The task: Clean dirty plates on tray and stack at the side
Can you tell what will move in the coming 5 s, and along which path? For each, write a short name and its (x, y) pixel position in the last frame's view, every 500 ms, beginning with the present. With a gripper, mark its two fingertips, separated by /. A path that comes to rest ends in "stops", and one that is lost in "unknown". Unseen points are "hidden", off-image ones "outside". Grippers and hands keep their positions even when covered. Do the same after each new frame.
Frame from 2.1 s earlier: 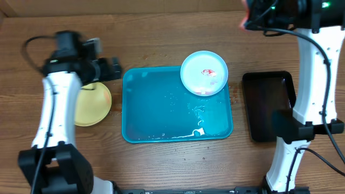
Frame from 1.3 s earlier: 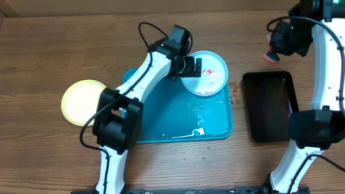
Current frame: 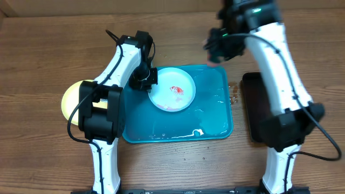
light blue plate: (171, 89) (172, 91) (172, 93) (172, 93) (172, 93) (172, 93) (172, 93) (170, 91) (162, 86) (158, 70) (156, 75)
red and green sponge: (212, 53) (199, 73) (189, 91) (175, 93) (179, 95) (179, 93) (175, 97) (210, 83) (261, 52) (288, 50) (293, 51)
left gripper: (153, 82)/(147, 84) (154, 86)/(147, 86) (154, 88)/(147, 88) (154, 88)/(147, 88) (154, 88)/(147, 88) (154, 88)/(147, 88) (154, 88)/(147, 88) (153, 87)/(146, 87) (151, 85)/(143, 84) (147, 69)/(149, 74) (146, 74)/(145, 77)
right gripper: (210, 51)/(217, 53) (197, 71)/(203, 72) (187, 89)/(193, 91) (172, 92)/(178, 93) (176, 94)/(182, 95) (176, 91)/(183, 92) (172, 96)/(179, 96) (207, 82)/(213, 83) (260, 51)/(266, 53) (287, 49)/(293, 52) (292, 50)/(297, 53)

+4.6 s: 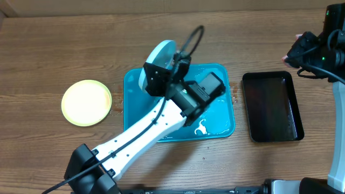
light blue plate: (158, 66) (155, 77) (152, 89) (102, 90) (85, 98) (87, 103) stops
red and green sponge: (293, 51) (293, 51) (293, 51) (292, 52) (292, 53) (282, 71) (269, 97) (264, 107) stops
left gripper: (146, 65)/(150, 71) (146, 76)/(144, 78) (146, 87)/(138, 85) (86, 93)/(80, 94) (70, 103)/(64, 106) (78, 94)/(67, 100) (107, 73)/(89, 77) (127, 66)/(107, 66) stops
right gripper: (292, 50)/(297, 53) (292, 50)/(297, 53) (292, 50)/(297, 53) (291, 51)/(297, 54) (290, 52)/(296, 55) (279, 69)/(286, 71) (266, 95)/(272, 97) (272, 81)/(286, 82) (295, 56)/(316, 61) (315, 45)/(333, 57) (307, 28)/(337, 31)

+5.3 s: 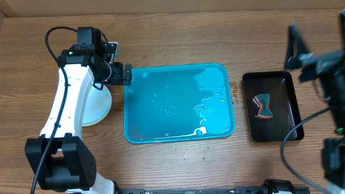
left gripper: (128, 66)/(108, 66) (128, 66)/(108, 66) (128, 66)/(108, 66) (128, 66)/(108, 66) (127, 64)/(106, 64) (123, 57)/(96, 57) (122, 69)/(86, 67) (128, 106)/(96, 102) (128, 114)/(96, 111) stops
right gripper: (292, 24)/(342, 12) (269, 70)/(310, 60) (248, 108)/(282, 99) (243, 113)/(272, 105) stops

